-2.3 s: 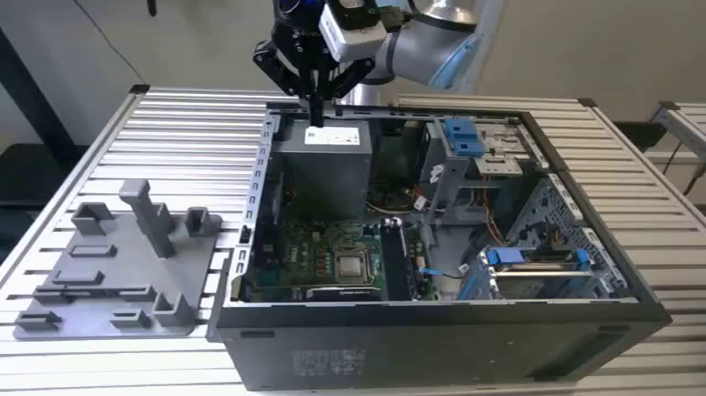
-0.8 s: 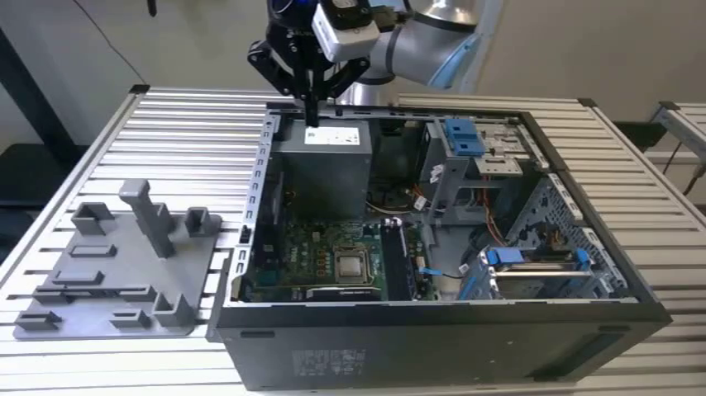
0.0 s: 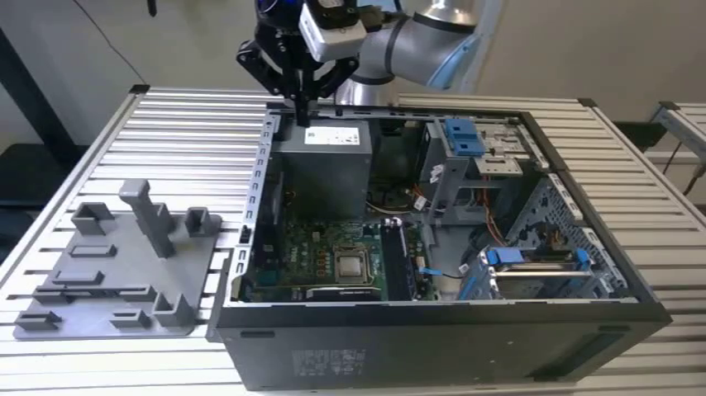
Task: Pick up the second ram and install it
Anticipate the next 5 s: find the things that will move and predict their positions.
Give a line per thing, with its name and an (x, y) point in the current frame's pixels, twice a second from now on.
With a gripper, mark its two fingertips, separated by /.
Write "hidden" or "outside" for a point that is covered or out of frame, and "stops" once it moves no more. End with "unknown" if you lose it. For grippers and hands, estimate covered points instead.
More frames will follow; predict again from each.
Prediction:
gripper: (306, 121)/(306, 121) (299, 121)/(298, 121) (293, 121)/(292, 121) (287, 121)/(286, 121) (283, 121)/(282, 121) (275, 121)/(275, 121) (270, 121)/(270, 121) (269, 121)/(269, 121) (267, 121)/(266, 121) (261, 121)/(261, 121) (253, 120)/(252, 120)

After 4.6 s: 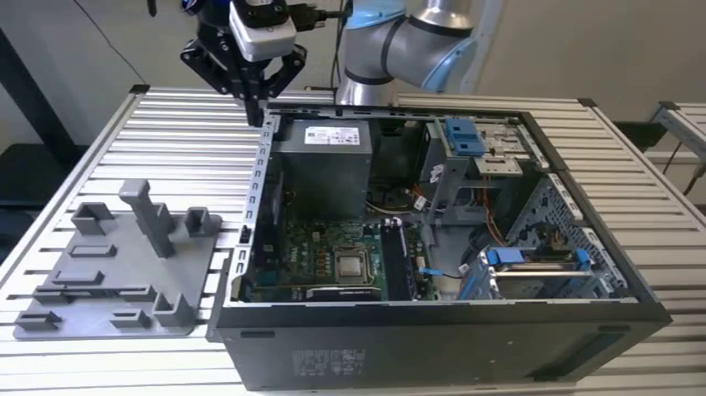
gripper: (260, 121)/(259, 121) (251, 120)/(250, 120) (243, 120)/(242, 120) (232, 120)/(232, 120) (221, 120)/(220, 120) (209, 120)/(208, 120) (196, 120)/(195, 120) (180, 120)/(180, 119) (162, 119)/(161, 119) (142, 119)/(142, 119) (132, 119)/(131, 119)

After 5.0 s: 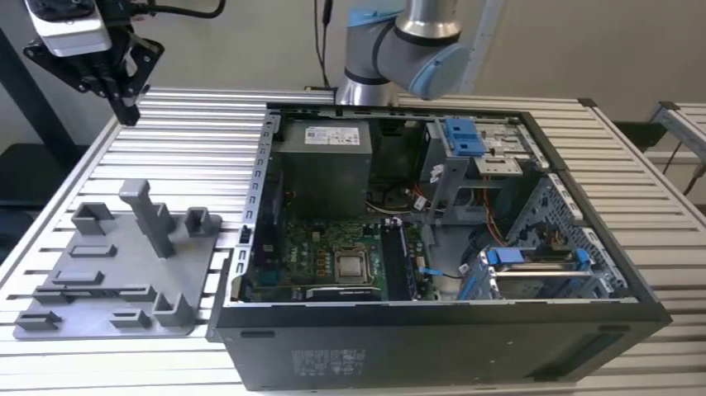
gripper: (132, 119)/(131, 119) (127, 119)/(127, 119) (119, 119)/(118, 119) (110, 119)/(110, 119) (102, 119)/(102, 119) (94, 119)/(93, 119) (85, 119)/(85, 119) (77, 119)/(76, 119) (68, 119)/(68, 119) (61, 119)/(61, 119) (61, 119)/(60, 119)

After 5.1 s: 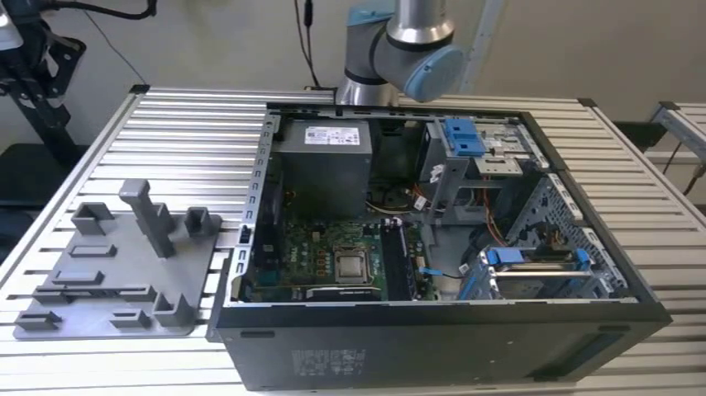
gripper: (60, 120)/(59, 120) (53, 128)/(53, 128) (45, 137)/(44, 137) (36, 148)/(36, 148) (26, 159)/(25, 159) (17, 171)/(16, 171) (18, 179)/(18, 179) stops

